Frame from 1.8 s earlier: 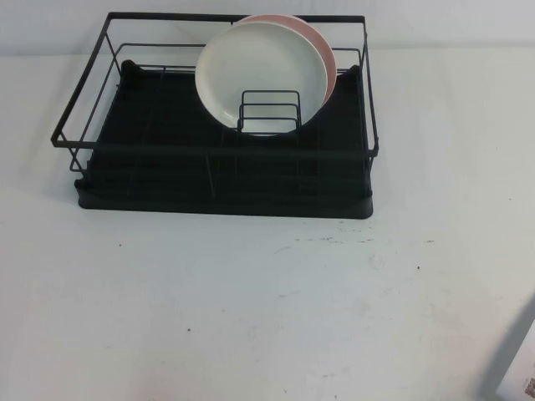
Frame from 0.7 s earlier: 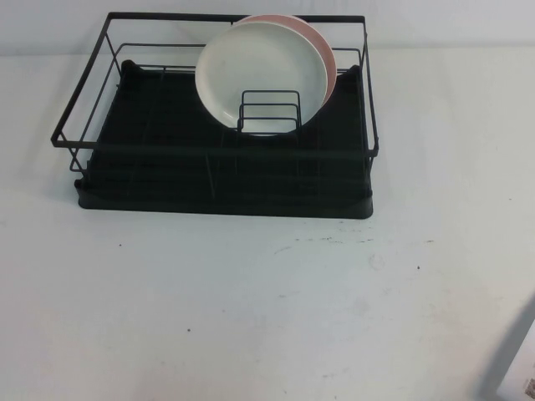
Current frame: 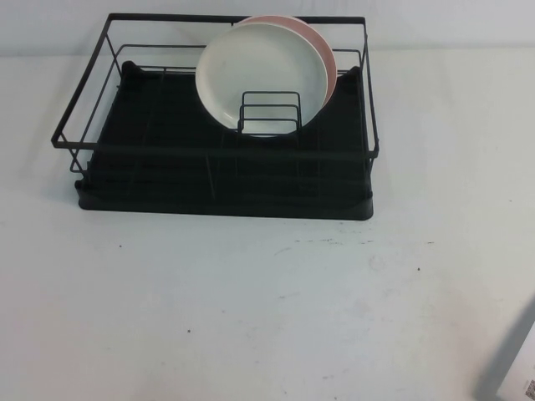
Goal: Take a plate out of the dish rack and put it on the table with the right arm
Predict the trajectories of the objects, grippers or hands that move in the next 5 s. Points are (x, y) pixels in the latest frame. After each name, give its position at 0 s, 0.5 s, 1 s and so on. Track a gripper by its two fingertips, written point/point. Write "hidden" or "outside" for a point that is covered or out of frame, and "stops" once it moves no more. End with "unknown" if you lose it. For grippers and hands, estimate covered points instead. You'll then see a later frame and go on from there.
black robot gripper: outside outside outside outside (308, 51)/(306, 38) (307, 58)/(305, 45) (306, 66)/(303, 55) (305, 72)/(303, 61) (306, 75)/(303, 64) (306, 78)/(303, 67) (307, 80)/(303, 66)

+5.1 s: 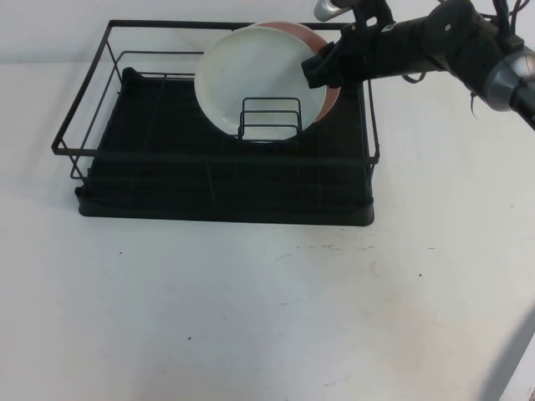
white plate: (260, 84) (257, 62) (269, 14) (286, 78) (303, 142) (320, 206) (297, 235) (273, 264) (272, 269) stops
black robot gripper: (308, 80)/(303, 65) (314, 71)/(311, 54) (339, 13)/(334, 2) (361, 85)/(357, 72) (382, 156)/(380, 143) (404, 227)/(403, 214) (369, 254)/(364, 227) (334, 282)/(326, 241) (329, 291)/(322, 248) (337, 273)/(333, 237) (387, 238)/(383, 211)

